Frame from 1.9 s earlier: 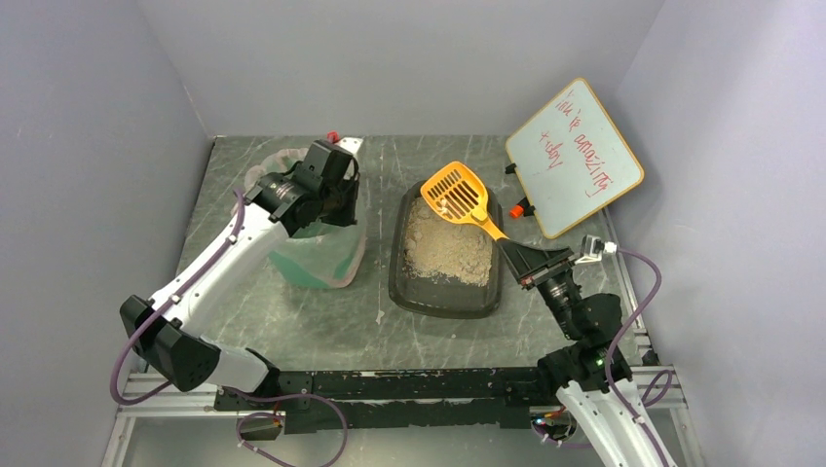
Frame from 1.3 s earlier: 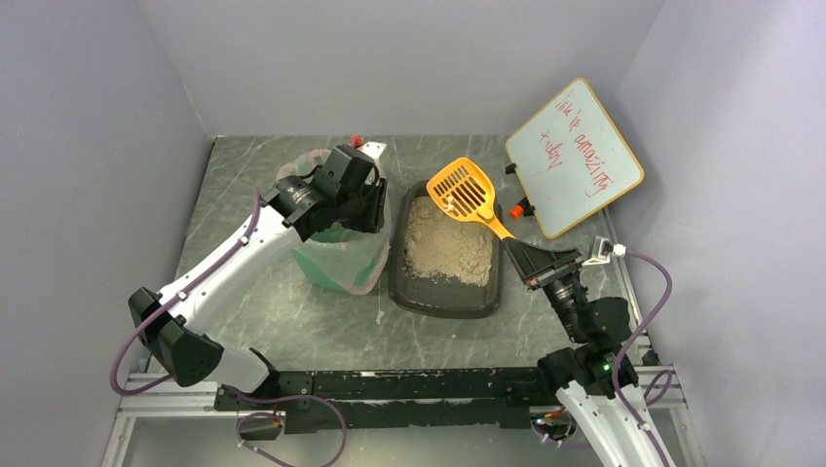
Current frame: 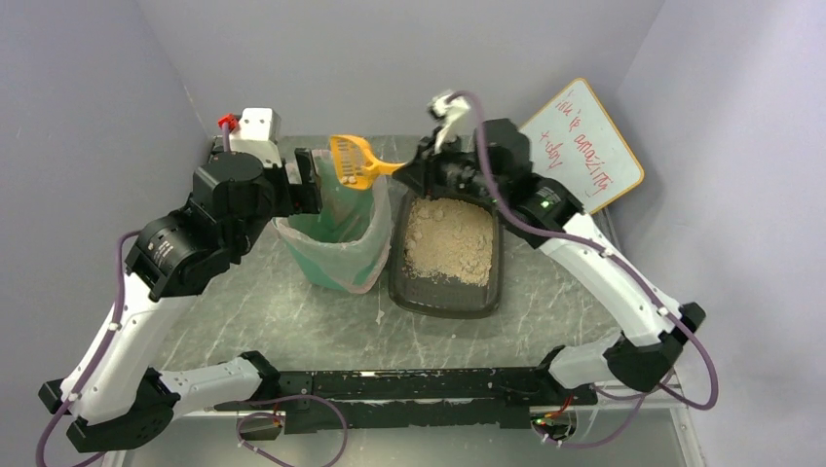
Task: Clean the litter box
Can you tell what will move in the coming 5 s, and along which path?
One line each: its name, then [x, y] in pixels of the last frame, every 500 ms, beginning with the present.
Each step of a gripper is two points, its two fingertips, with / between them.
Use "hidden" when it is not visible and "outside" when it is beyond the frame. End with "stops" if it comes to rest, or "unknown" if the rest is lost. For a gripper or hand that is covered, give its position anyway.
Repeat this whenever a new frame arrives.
orange slotted litter scoop: [361, 163] [356, 172] [417, 175] [453, 246] [446, 266] [429, 258] [430, 244] [434, 231] [438, 227] [445, 226] [451, 224]
robot's left gripper: [269, 177]/[319, 178] [261, 185]/[311, 186] [271, 183]/[319, 186] [283, 181]/[330, 184] [283, 181]/[330, 185] [282, 181]/[330, 186] [288, 182]/[334, 188] [294, 185]/[338, 192] stops
robot's right gripper: [395, 174]/[400, 170] [382, 185]/[387, 179] [456, 191]/[462, 191] [477, 263]/[482, 267] [460, 271]/[463, 275] [440, 265]/[442, 271] [446, 255]/[447, 260] [448, 239]/[448, 244] [455, 243]/[456, 247] [466, 245]/[467, 248] [470, 247]/[471, 250]

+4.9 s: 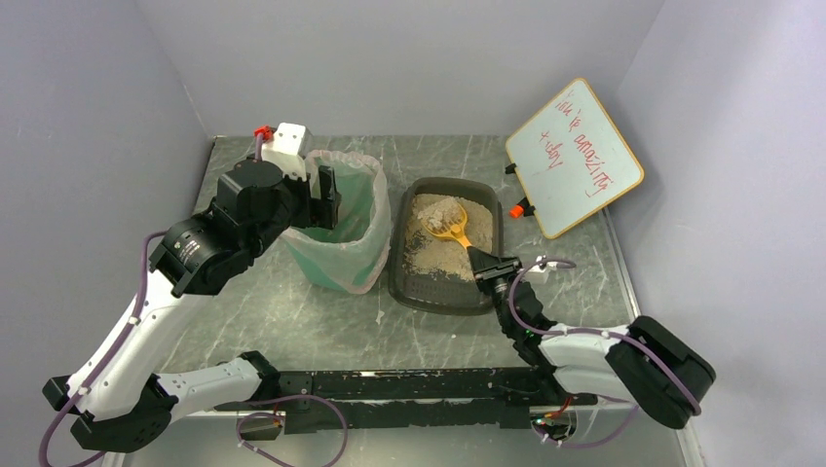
orange slotted litter scoop: [450, 226] [458, 213] [460, 214] [454, 220] [455, 220] [458, 218] [458, 224] [455, 227] [454, 220] [458, 198] [416, 167]
robot's left gripper: [297, 188]/[339, 196] [295, 187]/[338, 195] [294, 186]/[337, 194] [293, 186]/[336, 193] [292, 187]/[335, 194] [291, 186]/[335, 194] [291, 186]/[335, 194] [292, 187]/[336, 194] [291, 187]/[335, 194] [281, 187]/[327, 193] [275, 188]/[321, 193]
robot's right gripper: [470, 247]/[471, 250] [480, 243]/[480, 246] [492, 247]/[492, 249] [482, 254]/[482, 257] [486, 251]/[486, 254] [489, 252]/[488, 254] [490, 255]/[489, 257] [487, 257]/[485, 260] [488, 249]/[487, 252] [494, 234]/[493, 236] [458, 195]/[460, 196]

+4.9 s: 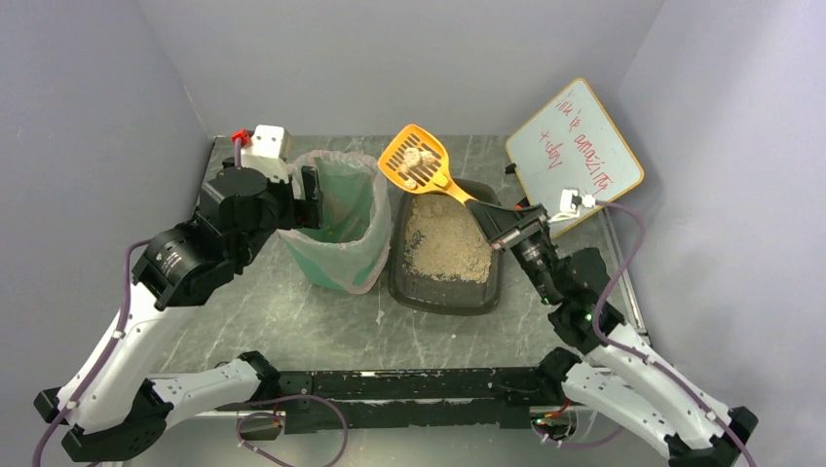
orange slotted litter scoop: [422, 166] [371, 174] [358, 173] [361, 167] [436, 155] [456, 224] [464, 240] [451, 237] [440, 232] [434, 225] [435, 223]
robot's left gripper: [275, 188]/[322, 193] [264, 189]/[312, 194] [263, 192]/[311, 198] [266, 193]/[314, 199] [278, 192]/[324, 199] [295, 195]/[338, 204] [301, 201]/[343, 211] [299, 203]/[341, 213] stops
robot's right gripper: [466, 200]/[467, 201] [408, 188]/[412, 188] [384, 185]/[389, 181] [383, 187]/[388, 180] [459, 181]/[467, 179] [474, 239]/[479, 240] [483, 246]/[487, 250] [463, 241]/[466, 245] [455, 238]/[457, 243] stops

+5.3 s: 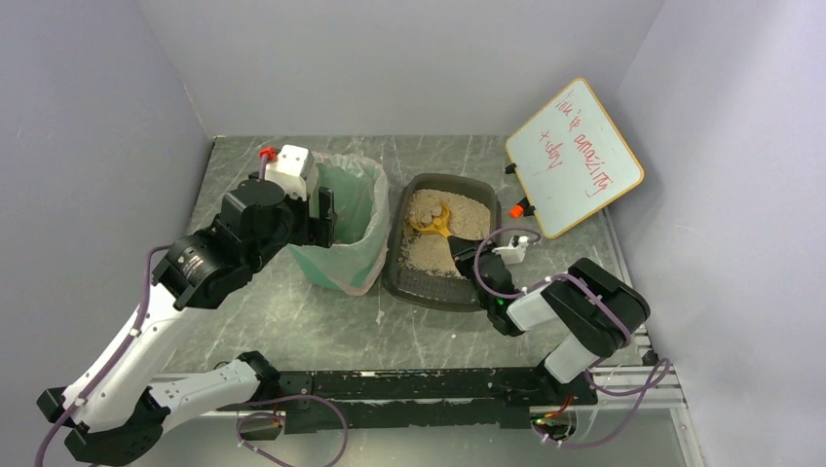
orange slotted litter scoop: [435, 223] [439, 226] [444, 223] [455, 220] [455, 213] [457, 213] [461, 214] [464, 209] [465, 202] stops
robot's right gripper: [450, 238]/[452, 241] [456, 241]/[458, 244] [464, 242]/[466, 245] [479, 245]/[481, 248] [486, 242]/[486, 244] [482, 246]/[482, 248] [491, 246]/[491, 248] [495, 241]/[494, 243] stops

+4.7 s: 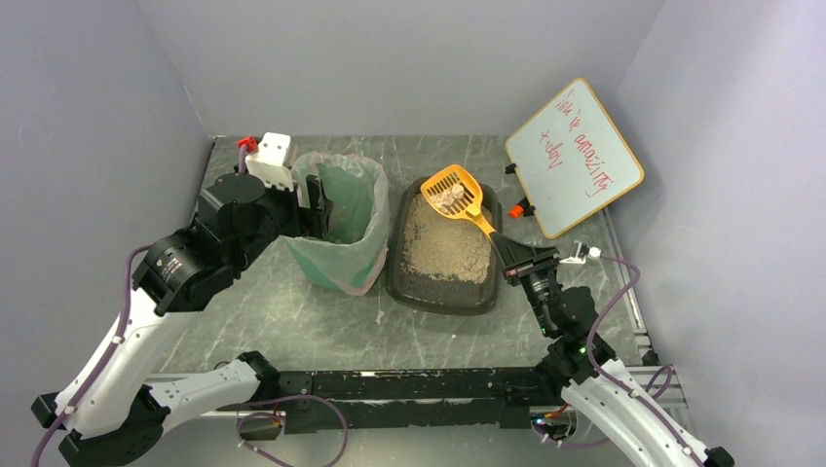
orange slotted litter scoop: [460, 200] [464, 203] [462, 208] [458, 203] [430, 179] [375, 168] [351, 171] [376, 170] [403, 169] [431, 175] [458, 226]
robot's left gripper: [289, 194]/[331, 203] [291, 196]/[333, 204] [294, 197]/[336, 205] [288, 196]/[331, 205] [276, 197]/[321, 204] [267, 198]/[313, 205] [265, 200]/[311, 207] [263, 201]/[309, 208] [266, 201]/[312, 208] [283, 199]/[327, 207] [294, 203]/[337, 213]
robot's right gripper: [493, 233]/[493, 235] [496, 236]/[497, 238] [490, 241]/[490, 244] [492, 235]/[492, 238] [470, 211]/[470, 213] [420, 184]/[422, 185] [391, 178]/[396, 175] [372, 205]/[376, 198] [397, 197]/[403, 191] [455, 202]/[462, 200] [472, 227]/[478, 229]

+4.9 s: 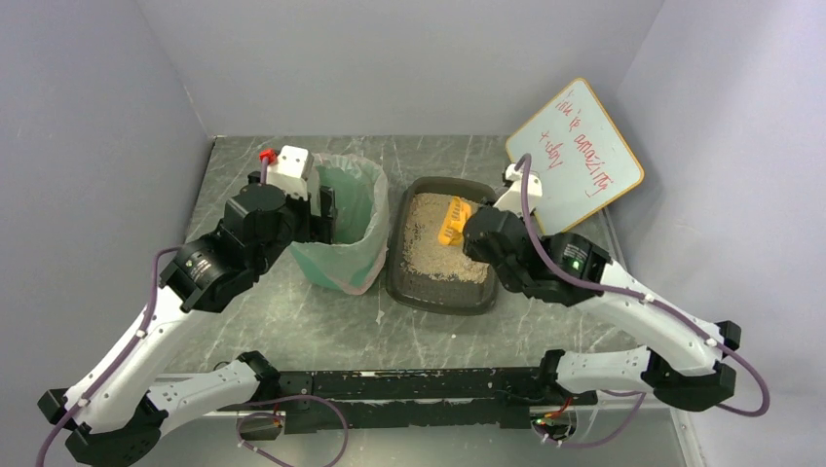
orange slotted litter scoop: [458, 223] [454, 249] [462, 265] [445, 243] [445, 229] [455, 215] [461, 226] [459, 235] [455, 262] [460, 258] [467, 239]
robot's left gripper: [293, 201]/[336, 210] [297, 209]/[338, 220] [299, 210]/[340, 221] [298, 211]/[339, 223] [294, 213]/[336, 224] [295, 212]/[336, 223] [296, 212]/[337, 223] [294, 212]/[335, 223] [293, 214]/[334, 226] [309, 219]/[348, 235] [312, 221]/[350, 237]
robot's right gripper: [469, 229]/[476, 230] [466, 238]/[471, 242] [477, 257]/[481, 262] [467, 245]/[470, 250] [460, 220]/[463, 225] [472, 210]/[475, 215] [479, 223]/[483, 227] [475, 220]/[479, 224] [471, 260]/[474, 265] [484, 265]/[487, 271] [490, 242]/[492, 248]

